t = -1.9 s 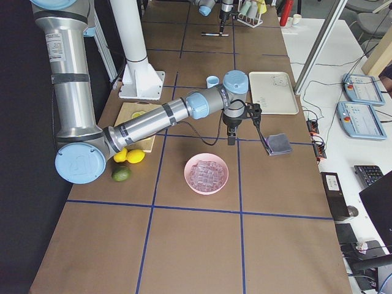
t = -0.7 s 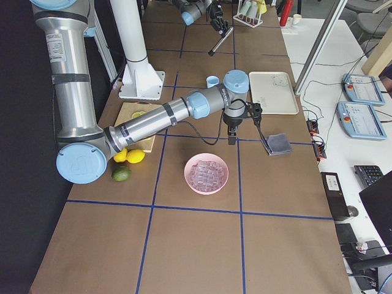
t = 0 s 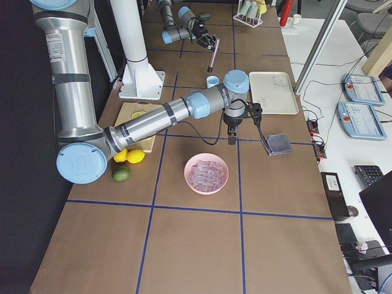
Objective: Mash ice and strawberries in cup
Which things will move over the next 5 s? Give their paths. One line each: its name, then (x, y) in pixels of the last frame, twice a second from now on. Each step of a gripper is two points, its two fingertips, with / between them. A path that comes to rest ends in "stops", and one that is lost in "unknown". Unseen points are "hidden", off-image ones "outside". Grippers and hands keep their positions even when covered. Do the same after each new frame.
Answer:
metal muddler: (214, 55) (214, 60) (214, 64) (214, 68) (214, 68) (213, 67) (217, 60) (221, 51) (225, 41) (228, 31) (222, 27)
robot's left gripper: (218, 49)/(215, 50) (218, 54)/(215, 55) (218, 58)/(214, 60) (217, 61)/(214, 63) (217, 62)/(214, 64) (216, 61)/(213, 63) (219, 56)/(216, 57) (228, 48)/(225, 49) (236, 45)/(234, 47) (235, 31)/(234, 32) (222, 20)/(222, 21)

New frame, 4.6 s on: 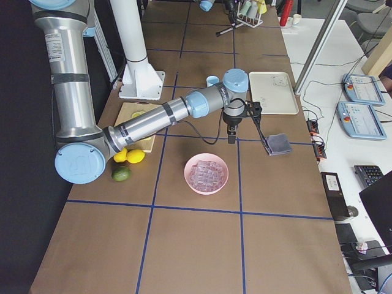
metal muddler: (229, 29) (221, 26) (213, 23) (213, 24) (213, 26) stops
robot's left gripper: (234, 28)/(233, 29) (220, 21)/(220, 22) (215, 23)/(216, 25) (215, 26)/(215, 28) (216, 27)/(216, 29) (216, 27)/(216, 29) (216, 27)/(216, 28) (216, 25)/(216, 29) (217, 23)/(217, 28) (222, 19)/(220, 24) (223, 5)/(221, 9)
robot's right gripper: (231, 125)/(231, 142) (231, 125)/(231, 143) (230, 124)/(230, 141) (230, 124)/(230, 141) (230, 124)/(230, 141) (230, 124)/(230, 141) (230, 124)/(230, 141) (230, 123)/(230, 141) (230, 123)/(230, 141) (230, 132)/(230, 150) (227, 154)/(229, 173)

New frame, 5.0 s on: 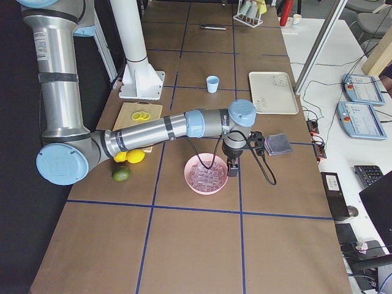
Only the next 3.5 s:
robot's left gripper: (223, 5)/(221, 9) outside outside outside outside stops
robot's right gripper: (227, 154)/(229, 174) (224, 166)/(227, 186) (222, 169)/(225, 189) (215, 176)/(217, 196) (213, 181)/(215, 202) (211, 187)/(214, 208) (213, 191)/(216, 212) (215, 191)/(218, 212)

